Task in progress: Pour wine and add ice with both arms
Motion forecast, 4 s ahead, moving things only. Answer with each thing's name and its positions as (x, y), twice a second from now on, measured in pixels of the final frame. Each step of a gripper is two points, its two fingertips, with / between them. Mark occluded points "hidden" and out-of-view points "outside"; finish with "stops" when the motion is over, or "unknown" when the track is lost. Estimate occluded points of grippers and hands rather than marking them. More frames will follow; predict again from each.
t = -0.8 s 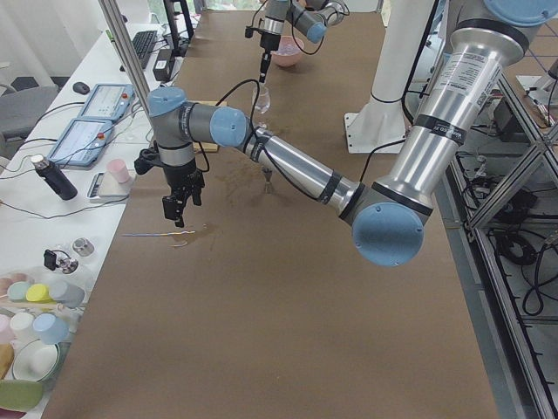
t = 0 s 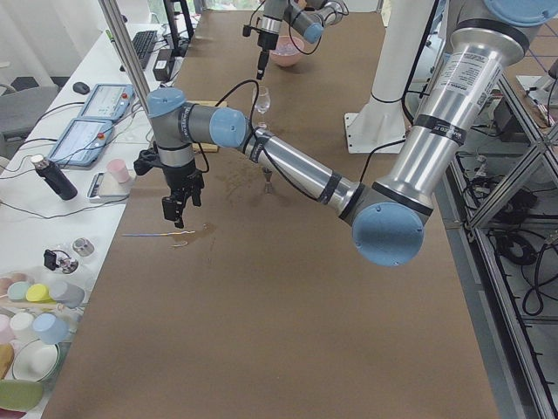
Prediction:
robot's left gripper: (180, 227)/(197, 207) (178, 226)/(195, 205) (180, 233)/(197, 212) (187, 258)/(202, 231) (210, 311)/(222, 279) (224, 320)/(234, 288) (235, 319)/(244, 286) stops
robot's right gripper: (256, 80)/(259, 77) (253, 50)/(256, 48) (261, 33)/(261, 27) (266, 17)/(263, 8) (270, 12)/(269, 4) stops

